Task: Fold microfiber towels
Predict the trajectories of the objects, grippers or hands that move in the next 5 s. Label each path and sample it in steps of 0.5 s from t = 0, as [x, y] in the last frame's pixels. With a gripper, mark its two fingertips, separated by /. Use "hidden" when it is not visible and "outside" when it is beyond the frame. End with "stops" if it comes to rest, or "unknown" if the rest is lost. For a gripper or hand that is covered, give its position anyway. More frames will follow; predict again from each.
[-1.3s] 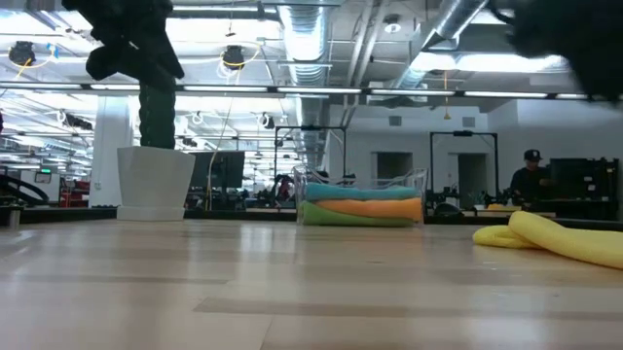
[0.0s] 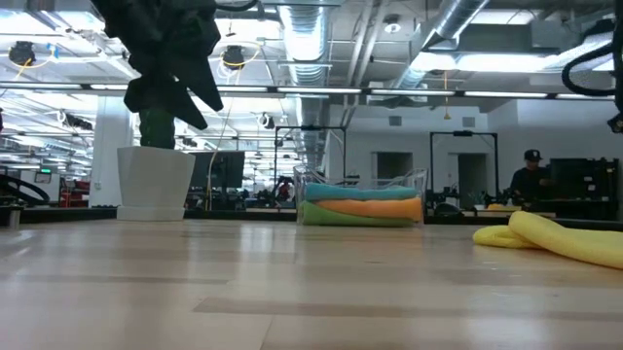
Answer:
yellow microfiber towel: [569, 240] [549, 247] [528, 255] [508, 255] [493, 228] [478, 201] [449, 191] [411, 193] [398, 168] stops
robot's left gripper: [206, 127]/[220, 110] [213, 122]/[227, 104] [214, 122]/[226, 104] [213, 123]/[225, 105] [213, 123]/[225, 105] [224, 116]/[236, 95] [248, 97]/[258, 71] [255, 114]/[260, 95] [287, 177]/[291, 169] [286, 206]/[294, 210] [298, 197]/[304, 202]
robot's right gripper: outside outside [602, 233]/outside [614, 235]/outside outside [526, 145]/[526, 145] [387, 21]/[387, 22] [419, 102]/[419, 103] [405, 34]/[405, 34] [401, 40]/[402, 41] [403, 40]/[403, 41]

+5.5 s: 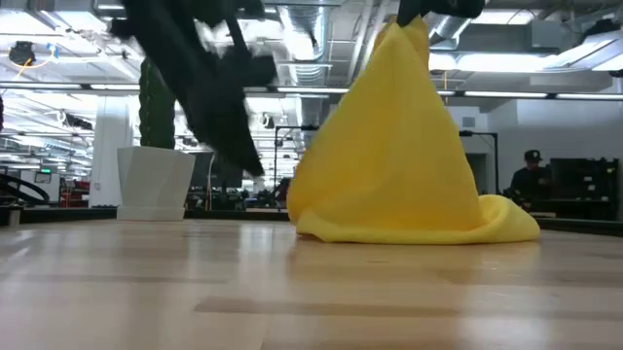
yellow microfiber towel: [395, 163] [394, 160] [397, 162] [400, 164] [401, 165] [399, 164] [389, 159] [360, 142] [324, 118] [302, 102] [304, 122]
robot's left gripper: [263, 184]/[263, 184] [261, 88]/[262, 83] [282, 176]/[291, 174] [307, 171]/[319, 167] [328, 182]/[334, 179] [328, 185]/[328, 185] [299, 212]/[299, 212] [249, 128]/[249, 128] [225, 23]/[225, 23] [195, 21]/[195, 21] [128, 70]/[128, 70]
robot's right gripper: [404, 27]/[404, 28] [394, 11]/[394, 11] [388, 15]/[388, 16] [387, 13]/[387, 14] [385, 10]/[385, 11] [386, 4]/[386, 5] outside [366, 2]/[366, 2] outside outside outside

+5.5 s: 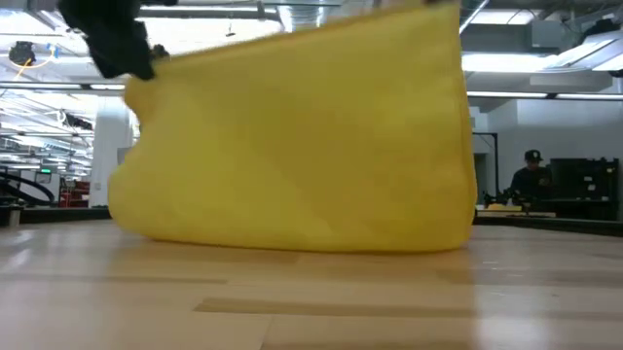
yellow microfiber towel: [307, 141] [331, 194] [326, 209] [327, 213] [331, 220] [328, 223] [326, 226] [323, 228] [325, 231] [332, 233] [338, 233]
robot's left gripper: [147, 82]/[147, 82] [208, 156]/[208, 156] [231, 168]/[231, 168] [238, 171]/[238, 171] [233, 204]/[233, 204] [251, 194]/[251, 194] [248, 189]/[251, 193] [293, 115]/[295, 99] [272, 193]/[273, 190] [261, 217]/[262, 217] [240, 223]/[242, 223]
robot's right gripper: [447, 9]/[448, 9] [458, 109]/[458, 109] [453, 165]/[453, 165] [450, 175]/[450, 175] [442, 176]/[443, 175] [437, 178]/[441, 177] [438, 179]/[447, 177] [377, 124]/[395, 127] [406, 216]/[416, 218] [421, 244]/[429, 245] [424, 245]/[431, 245]

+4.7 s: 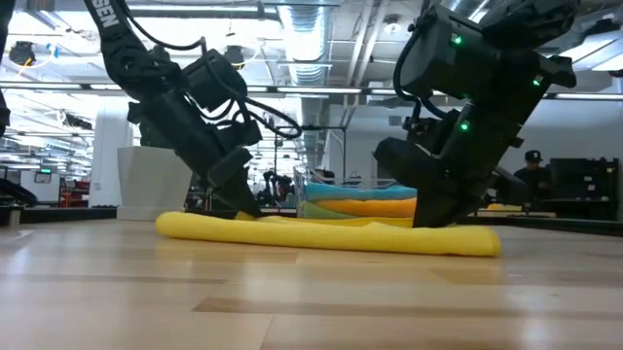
yellow microfiber towel: [331, 233] [343, 232] [343, 232] [343, 232] [343, 232] [343, 232] [343, 232] [343, 233] [349, 235] stops
robot's left gripper: [258, 216]/[260, 216] [250, 179]/[250, 179] [237, 138]/[237, 138] [206, 217]/[206, 217] [190, 245]/[190, 245] [185, 245]/[185, 245] [184, 244]/[184, 244] [218, 172]/[218, 172] [240, 153]/[240, 153] [262, 146]/[262, 146] [272, 224]/[272, 224]
robot's right gripper: [423, 246]/[430, 246] [422, 223]/[429, 223] [403, 152]/[408, 155] [432, 228]/[439, 233] [430, 184]/[437, 191] [483, 180]/[483, 185] [564, 241]/[559, 245] [425, 200]/[431, 205] [450, 243]/[455, 248] [369, 145]/[373, 152] [367, 222]/[367, 223]

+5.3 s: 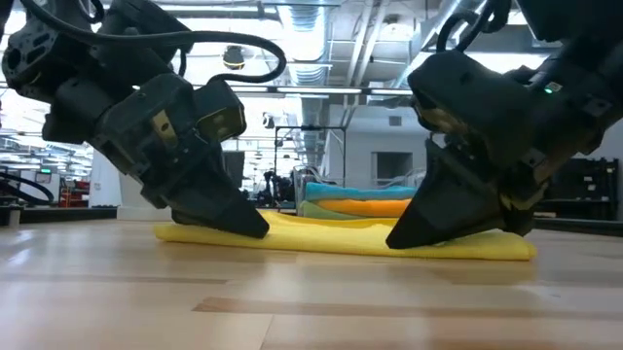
yellow microfiber towel: [347, 235] [339, 236] [331, 235] [331, 235] [335, 234] [346, 208] [344, 205] [342, 201] [349, 195] [384, 184] [398, 193]
robot's left gripper: [251, 249]/[251, 249] [246, 243]/[246, 243] [275, 158]/[275, 158] [285, 157]/[285, 157] [275, 176]/[275, 176] [270, 180]/[270, 180] [256, 172]/[256, 172] [300, 177]/[300, 177] [287, 218]/[287, 218] [258, 247]/[258, 247] [279, 285]/[279, 285]
robot's right gripper: [394, 260]/[396, 261] [413, 172]/[415, 177] [510, 204]/[495, 207] [499, 271]/[489, 266] [499, 249]/[498, 249] [389, 140]/[388, 141] [356, 126]/[355, 128] [360, 114]/[359, 116] [387, 95]/[385, 97] [459, 65]/[454, 69] [471, 86]/[463, 92]

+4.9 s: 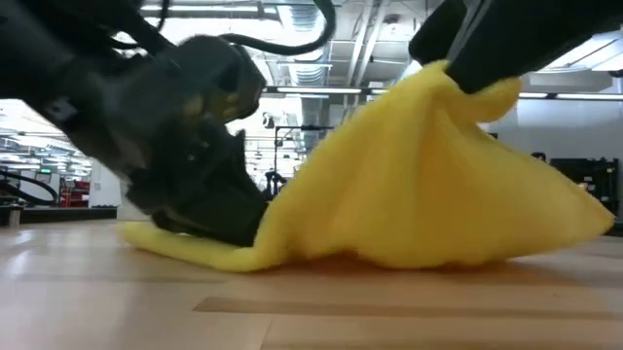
yellow microfiber towel: [399, 189] [394, 209] [367, 196] [355, 186] [391, 193] [372, 198] [354, 200] [339, 191] [298, 192] [252, 207] [215, 215]
robot's left gripper: [272, 286]/[272, 286] [233, 245]/[233, 245] [220, 184]/[220, 184] [198, 272]/[198, 272] [259, 243]/[259, 243] [244, 124]/[244, 124] [208, 168]/[208, 167] [198, 168]/[198, 168] [124, 174]/[124, 174] [112, 185]/[112, 185] [96, 179]/[96, 179]
robot's right gripper: [471, 87]/[463, 93] [467, 78]/[458, 84] [450, 11]/[441, 22] [376, 33]/[372, 42] [369, 63]/[366, 69] [333, 64]/[330, 70] [241, 66]/[240, 72] [217, 86]/[218, 90] [211, 93]/[212, 96] [172, 80]/[173, 84] [80, 131]/[84, 134]

